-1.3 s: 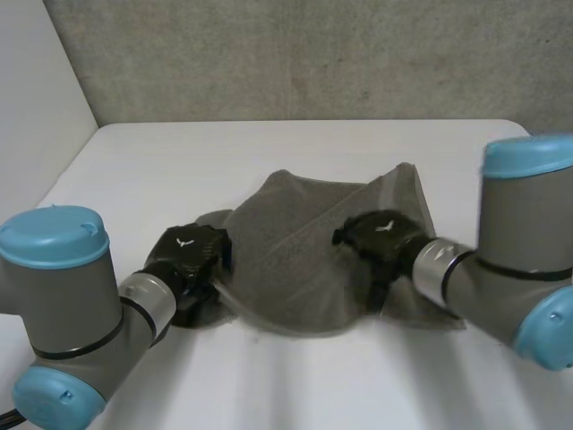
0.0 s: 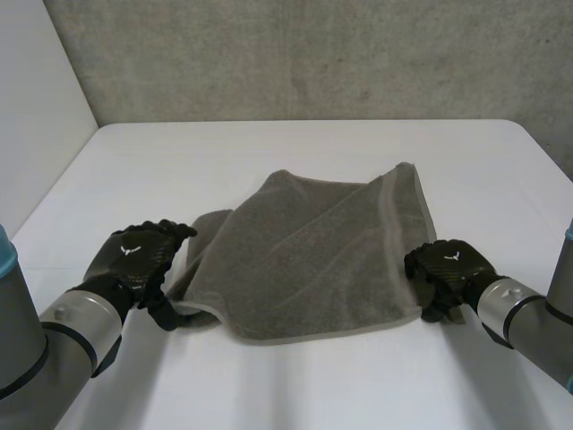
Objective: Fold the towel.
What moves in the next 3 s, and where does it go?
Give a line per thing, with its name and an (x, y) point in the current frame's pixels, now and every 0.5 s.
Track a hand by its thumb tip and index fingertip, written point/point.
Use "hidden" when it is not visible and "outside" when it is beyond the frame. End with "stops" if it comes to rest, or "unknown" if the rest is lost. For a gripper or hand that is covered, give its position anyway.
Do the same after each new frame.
gray towel: (312, 257) (305, 250) (305, 245) (305, 217) (296, 163) (287, 109) (281, 77)
left black-gloved robot hand: (190, 320)/(194, 233) (182, 343)/(199, 255) (192, 337)/(199, 280) (180, 275)/(184, 254) (162, 207)/(168, 186) (143, 138)/(153, 117) (133, 97)/(143, 76)
right black-gloved robot hand: (426, 315)/(412, 276) (435, 265)/(430, 253) (450, 240)/(449, 230) (460, 210)/(460, 199) (465, 154)/(463, 139) (470, 98)/(466, 80) (473, 64)/(467, 45)

